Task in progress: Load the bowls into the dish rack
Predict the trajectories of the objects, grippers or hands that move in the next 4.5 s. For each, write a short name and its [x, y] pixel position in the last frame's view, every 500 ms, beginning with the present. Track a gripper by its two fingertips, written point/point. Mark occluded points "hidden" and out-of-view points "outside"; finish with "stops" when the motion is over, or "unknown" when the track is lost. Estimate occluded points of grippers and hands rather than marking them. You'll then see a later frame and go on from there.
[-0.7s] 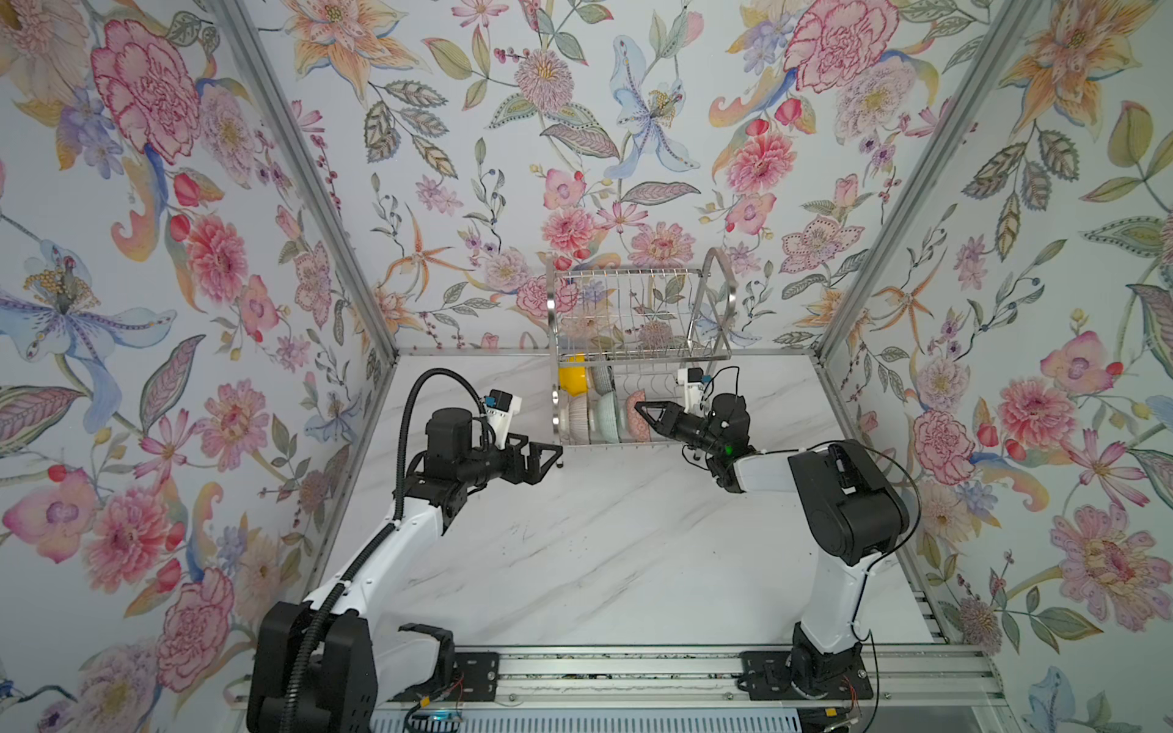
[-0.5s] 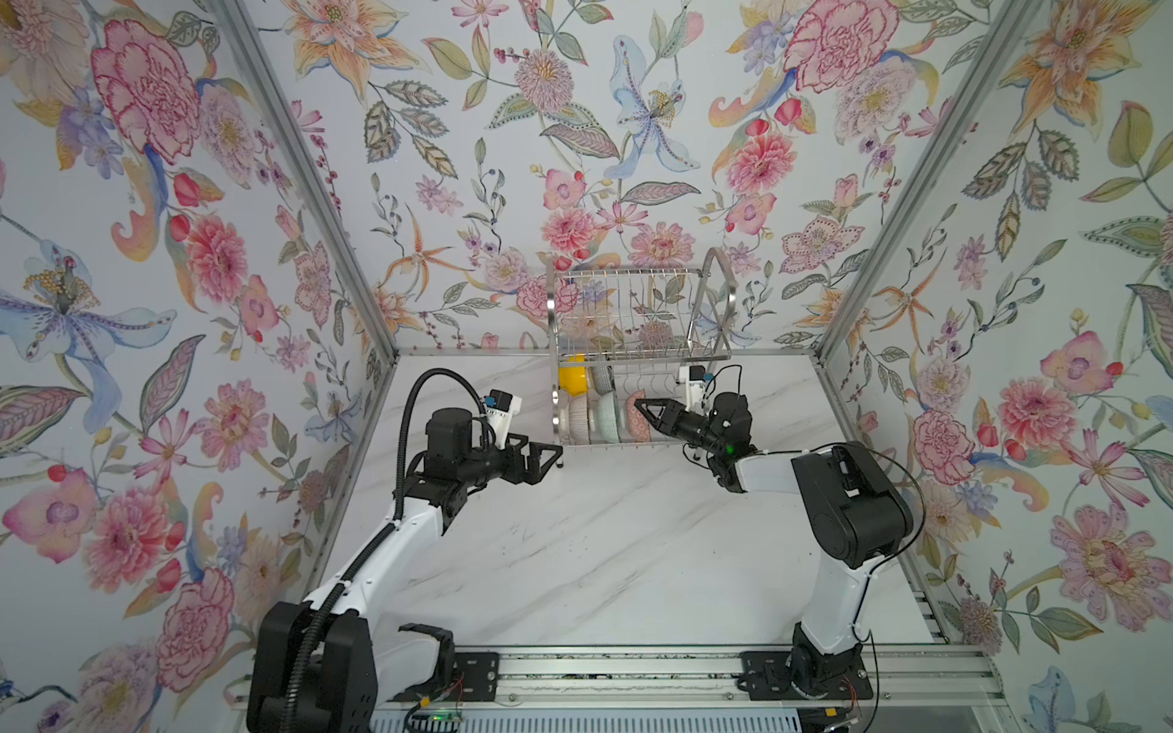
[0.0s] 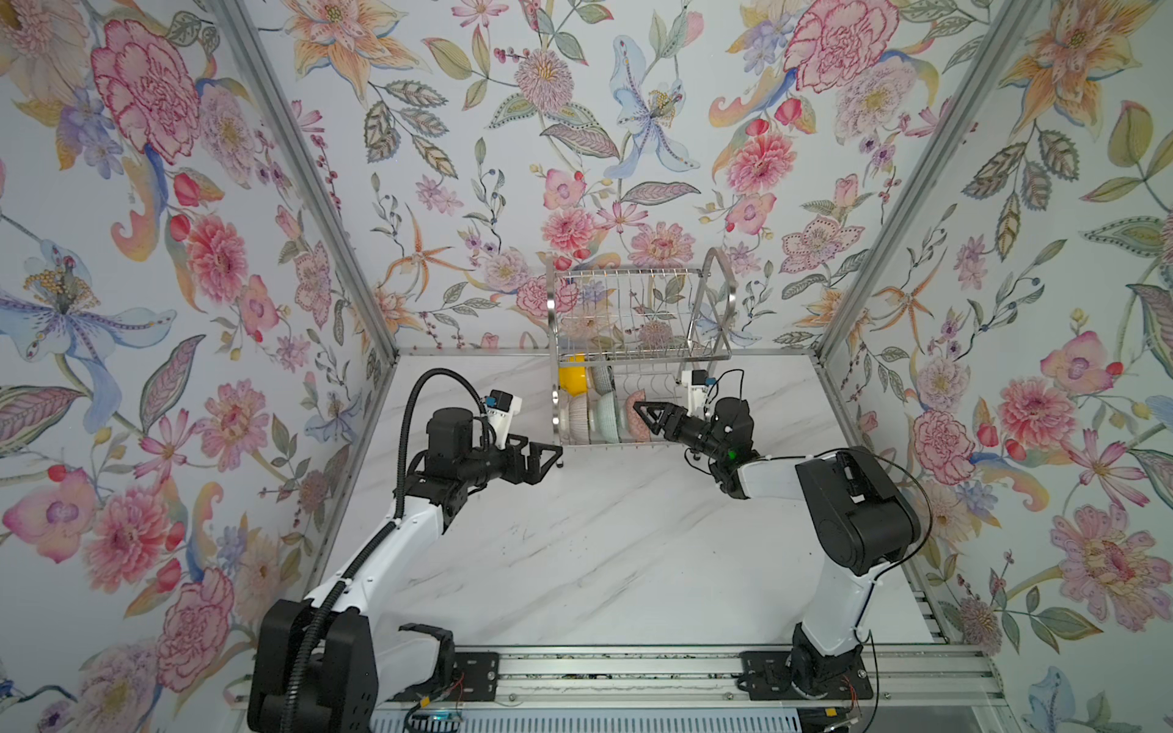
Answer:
robot's left gripper: [529, 441]/[562, 451] [527, 441]/[560, 451] [516, 435]/[553, 446] [496, 425]/[539, 435] [444, 430]/[493, 428] [396, 453]/[443, 437] [402, 454]/[448, 440] [425, 449]/[472, 444] [424, 447]/[471, 442] unknown
robot's right gripper: [635, 405]/[648, 409] [636, 412]/[655, 416] [648, 418]/[670, 417] [679, 421]/[714, 414] [752, 430]/[800, 435] [788, 448]/[835, 464] [777, 450]/[822, 464] stops

